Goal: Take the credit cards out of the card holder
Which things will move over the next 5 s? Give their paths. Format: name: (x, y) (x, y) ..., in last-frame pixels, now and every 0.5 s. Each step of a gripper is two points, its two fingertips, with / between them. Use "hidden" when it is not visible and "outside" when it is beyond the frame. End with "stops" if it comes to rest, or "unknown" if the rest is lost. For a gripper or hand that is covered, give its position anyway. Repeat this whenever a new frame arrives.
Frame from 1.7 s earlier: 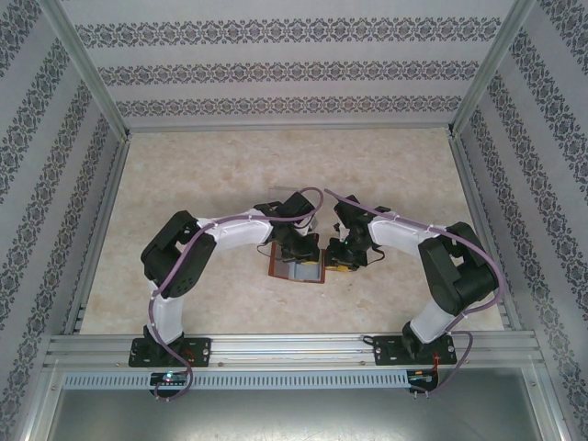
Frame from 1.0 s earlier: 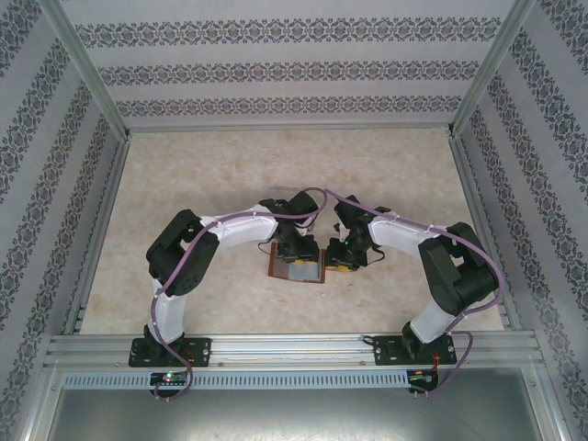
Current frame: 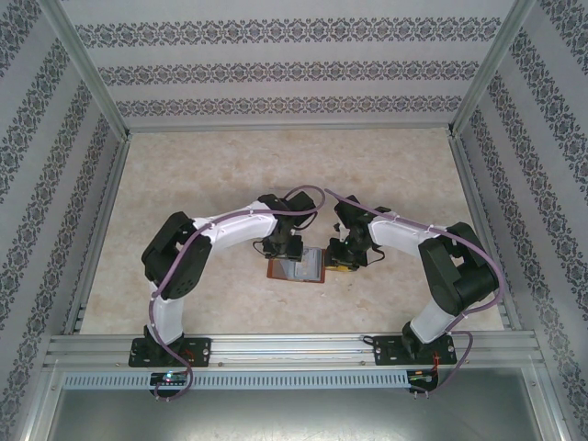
robot's left gripper: (284, 261)/(298, 262) (281, 259)/(296, 261) (281, 259)/(293, 260) (296, 262)/(300, 262) (292, 271)/(292, 271) (292, 275)/(292, 275) (295, 265)/(299, 265) stops
robot's right gripper: (328, 268)/(338, 270) (328, 268)/(338, 270) (328, 268)/(338, 270) (328, 268)/(338, 270) (325, 267)/(334, 269) (321, 263)/(330, 265) (315, 260)/(325, 262) stops

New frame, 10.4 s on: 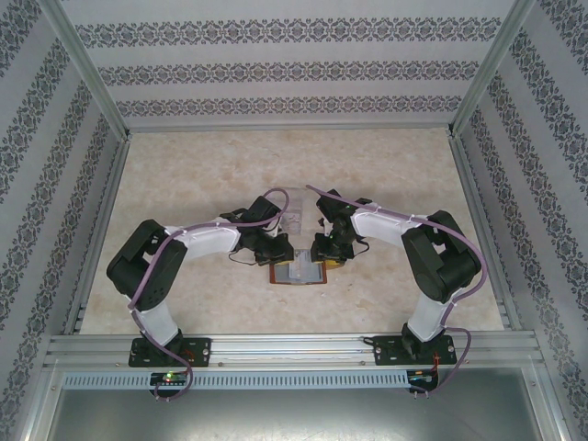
white patterned credit card: (299, 265) (292, 265) (290, 265) (288, 266) (291, 266) (292, 265) (290, 263) (286, 256) (282, 247) (281, 238) (278, 229)
robot's left gripper: (294, 262)/(296, 261) (287, 262)/(289, 261) (285, 263)/(287, 262) (283, 264)/(285, 264) (290, 263)/(294, 261) (292, 263)/(293, 263) (290, 261)/(291, 261) (289, 253)/(289, 253) (287, 243)/(287, 243) (289, 234)/(289, 234) (289, 227)/(289, 228)
robot's right gripper: (317, 263)/(327, 264) (317, 263)/(327, 264) (317, 263)/(327, 264) (317, 263)/(327, 264) (317, 263)/(327, 264) (317, 263)/(327, 264) (321, 266)/(331, 267) (324, 266)/(334, 267) (323, 265)/(333, 266) (319, 262)/(329, 263) (327, 246)/(337, 248)

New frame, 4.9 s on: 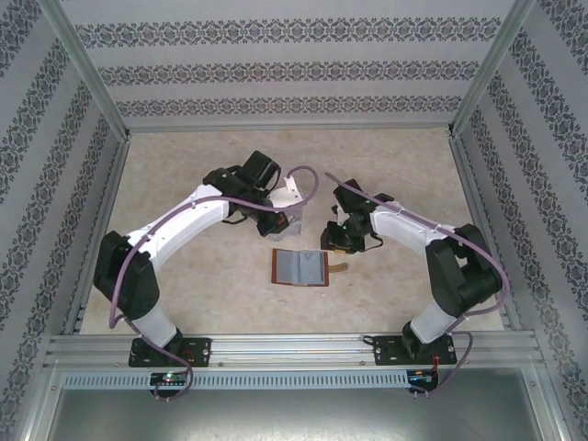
white patterned credit card: (278, 231) (277, 220) (280, 202) stops
robot's left gripper: (289, 227)/(290, 228) (286, 221)/(286, 221) (291, 201)/(291, 202) (290, 201)/(290, 202) (288, 204)/(287, 207) (285, 199)/(284, 204) (286, 196)/(285, 200) (283, 189)/(285, 194) (279, 180)/(283, 183) (271, 187)/(271, 187) (272, 206)/(273, 205)
robot's right gripper: (325, 250)/(335, 251) (333, 244)/(343, 247) (342, 247)/(351, 249) (346, 245)/(355, 248) (346, 247)/(356, 250) (346, 248)/(356, 251) (346, 248)/(356, 251) (345, 246)/(355, 249) (342, 241)/(351, 244) (338, 242)/(348, 245) (328, 248)/(338, 250)

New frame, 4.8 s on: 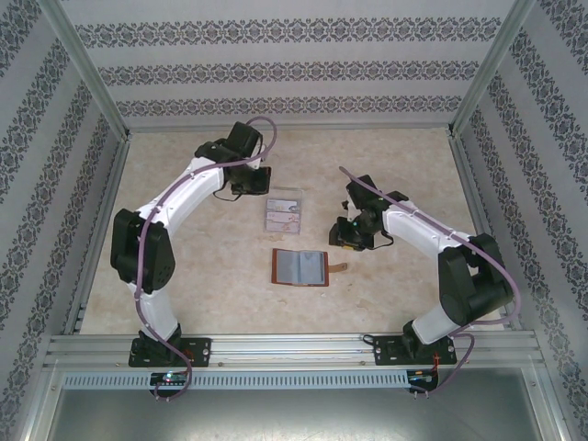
robot's left gripper: (269, 191)/(270, 191) (289, 231)/(291, 231) (306, 247)/(307, 247) (314, 258)/(314, 257) (322, 264)/(324, 263) (321, 267)/(325, 266) (311, 268)/(317, 267) (298, 268)/(309, 267) (292, 265)/(304, 265) (296, 262)/(298, 262) (294, 263)/(295, 263)
robot's right gripper: (332, 246)/(342, 248) (325, 253)/(334, 255) (327, 263)/(335, 265) (329, 267)/(337, 268) stops

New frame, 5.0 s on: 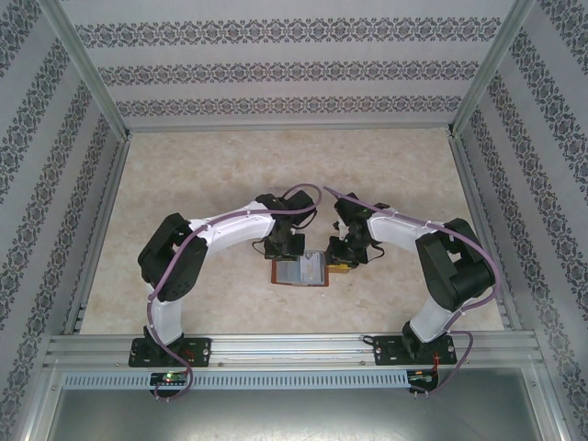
robot's left gripper: (294, 263)/(295, 263) (282, 266)/(288, 267) (275, 263)/(280, 263) (297, 266)/(302, 265) (306, 264)/(311, 263) (305, 268)/(310, 267) (302, 269)/(307, 268) (300, 270)/(304, 269) (299, 266)/(303, 266) (296, 267)/(300, 266) (301, 267)/(305, 265)
robot's right gripper: (330, 267)/(338, 268) (331, 267)/(339, 268) (333, 263)/(341, 265) (324, 262)/(332, 264) (321, 265)/(329, 266) (322, 267)/(329, 268) (322, 267)/(329, 268) (322, 267)/(329, 268) (323, 267)/(330, 268) (316, 264)/(322, 265) (315, 268)/(321, 269)

